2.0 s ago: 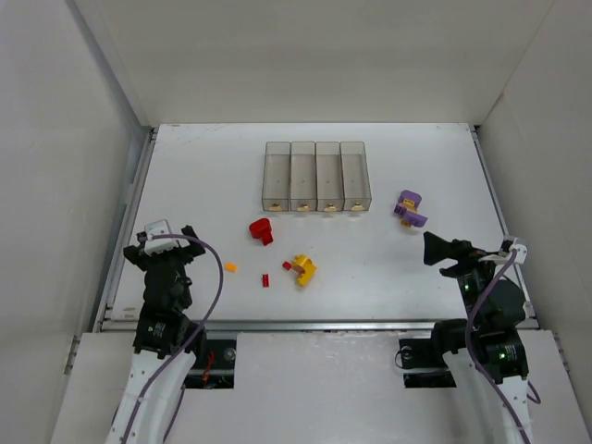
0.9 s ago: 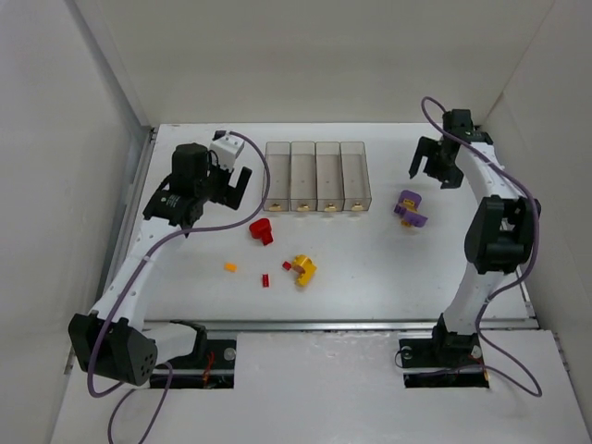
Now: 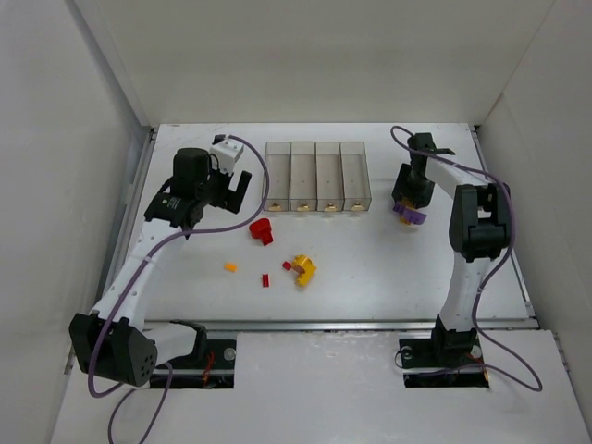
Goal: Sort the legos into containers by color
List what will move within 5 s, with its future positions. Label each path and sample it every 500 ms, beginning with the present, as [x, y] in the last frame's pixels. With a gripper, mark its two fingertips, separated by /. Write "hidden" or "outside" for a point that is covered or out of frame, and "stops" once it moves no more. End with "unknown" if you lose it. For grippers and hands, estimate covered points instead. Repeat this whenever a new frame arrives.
purple rounded lego brick: hidden hidden hidden hidden [408, 194] [409, 194] hidden hidden [354, 190] stops
robot's left gripper: [208, 178]/[241, 194] [211, 175]/[244, 192] [220, 173]/[251, 192] [219, 173]/[250, 192] [216, 172]/[248, 191] [214, 172]/[246, 190] [218, 188]/[246, 211] [235, 205]/[253, 234] [236, 206]/[255, 235] [233, 235]/[237, 263] [236, 250]/[227, 275]
robot's right gripper: [399, 203]/[416, 208] [398, 198]/[408, 199] [395, 205]/[406, 205] [390, 204]/[418, 210] [395, 195]/[422, 204] [400, 193]/[419, 198] [388, 169]/[409, 169] [348, 183]/[365, 176] [340, 177]/[364, 165] [341, 171]/[369, 158] [339, 190]/[366, 177]

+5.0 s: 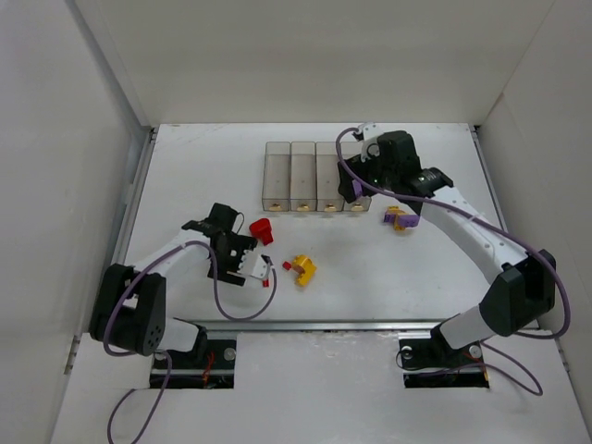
small orange lego brick: hidden hidden hidden [278, 157] hidden hidden [275, 181] [275, 181] hidden [275, 181] [275, 181]
robot's left gripper: [236, 251]/[228, 274] [236, 263]/[235, 266] [252, 218]/[252, 223] [272, 168]/[275, 170] [272, 158]/[280, 161] [269, 158]/[284, 162] [267, 164]/[286, 171] [259, 148]/[283, 168] [257, 212]/[261, 247] [313, 235]/[292, 265] [316, 262]/[294, 281]
robot's right gripper: [339, 189]/[366, 177] [341, 188]/[369, 176] [347, 181]/[375, 171] [349, 189]/[377, 181] [357, 188]/[386, 181] [359, 190]/[387, 182] [361, 191]/[390, 183] [362, 191]/[391, 183] [355, 218]/[382, 211] [348, 240]/[374, 240] [354, 240]/[381, 240]

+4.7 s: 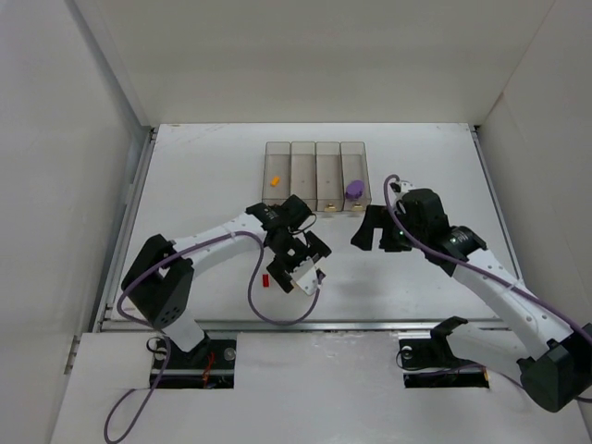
yellow oblong lego brick: hidden [305, 276] [307, 261] [313, 226] [321, 199] [323, 200] [332, 198] [324, 181] [282, 171] [279, 192] [279, 192]
yellow rounded lego with orange print: hidden hidden hidden hidden [312, 207] [314, 211] [308, 212] [277, 209] [238, 206] [234, 207] hidden
robot's left gripper: [318, 255]/[293, 279] [316, 258]/[298, 276] [309, 259]/[303, 268] [304, 199]/[308, 208] [311, 194]/[317, 202] [315, 202]/[320, 208] [313, 204]/[318, 210] [271, 203]/[278, 207] [229, 197]/[238, 202] [227, 199]/[237, 203] [244, 185]/[252, 192]
robot's right gripper: [351, 240]/[378, 241] [354, 240]/[381, 240] [354, 241]/[381, 240] [341, 227]/[366, 225] [317, 219]/[341, 216] [322, 207]/[335, 204] [330, 203]/[338, 202] [328, 187]/[336, 187] [277, 166]/[285, 166] [265, 173]/[282, 172] [296, 138]/[319, 139]

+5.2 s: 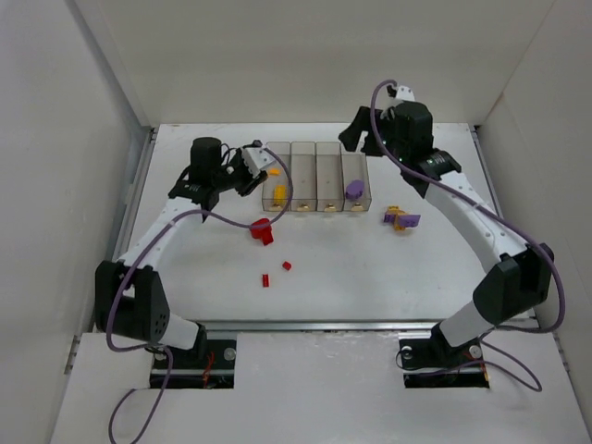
red rounded lego brick: [260, 227] [260, 227] [260, 227] [260, 227] [260, 227] hidden hidden hidden hidden [286, 172] [305, 156]
red oblong lego brick: [265, 238] [265, 238] [265, 238] [265, 238] [265, 238] hidden hidden hidden hidden [285, 186] [307, 172]
robot's left gripper: [259, 167]/[265, 176] [274, 163]/[277, 172] [275, 159]/[281, 174] [274, 154]/[282, 172] [260, 180]/[260, 215] [272, 225]/[250, 248] [266, 229]/[251, 242] [267, 232]/[259, 238] [279, 203]/[276, 213] [285, 167]/[289, 175] [303, 154]/[308, 161]
robot's right gripper: [340, 136]/[364, 139] [351, 173]/[375, 175] [352, 174]/[376, 176] [352, 174]/[376, 176] [354, 185]/[378, 186] [348, 202]/[372, 201] [350, 209]/[374, 207] [349, 211]/[373, 209] [346, 212]/[370, 210] [328, 193]/[348, 191] [303, 183]/[318, 186]

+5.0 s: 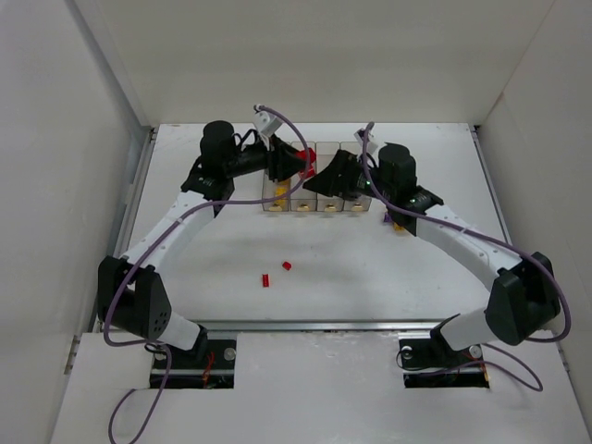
red rounded lego brick: [305, 156] [307, 158] [306, 161] [307, 166] [306, 154] [295, 150] [277, 160] [265, 166] [268, 166] [287, 160] [305, 153]
red oblong lego brick: [307, 172] [308, 173] hidden hidden [326, 187] [336, 177] [317, 146] [305, 172] [302, 192] stops
robot's left gripper: [303, 154]/[308, 161] [306, 156]/[311, 164] [305, 160]/[310, 168] [304, 164]/[310, 172] [304, 153]/[309, 161] [295, 149]/[301, 157] [269, 163]/[278, 168] [257, 166]/[266, 172] [259, 168]/[267, 174] [288, 153]/[295, 159] [301, 153]/[309, 157]
robot's right gripper: [304, 184]/[319, 187] [300, 177]/[311, 180] [299, 179]/[306, 181] [301, 185]/[308, 188] [316, 193]/[325, 197] [329, 192]/[340, 195] [309, 156]/[321, 157] [301, 172]/[315, 174] [297, 170]/[315, 171] [367, 133]/[388, 139] [381, 164]/[404, 171]

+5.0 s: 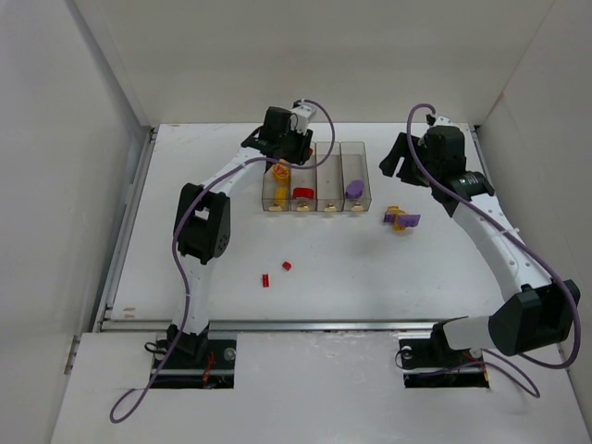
red rounded lego brick: [307, 153] [306, 182] stops
small thin red lego brick: [265, 280] [265, 280] [265, 280] [265, 280] [265, 280] hidden hidden [239, 280] [239, 281] [239, 281] [240, 277]
robot's left gripper: [301, 153]/[309, 157] [295, 155]/[314, 161] [292, 157]/[306, 173] [267, 256]/[259, 287] [275, 264]/[265, 292] [272, 268]/[269, 279] [274, 269]/[272, 279] [272, 262]/[272, 264] [248, 256]/[254, 279] [240, 274]/[248, 291] [246, 273]/[248, 277]
robot's right gripper: [382, 164]/[405, 170] [383, 163]/[406, 169] [385, 169]/[408, 175] [382, 186]/[405, 191] [384, 191]/[407, 196] [385, 191]/[407, 196] [384, 191]/[407, 196] [385, 191]/[407, 196] [384, 194]/[406, 199] stops

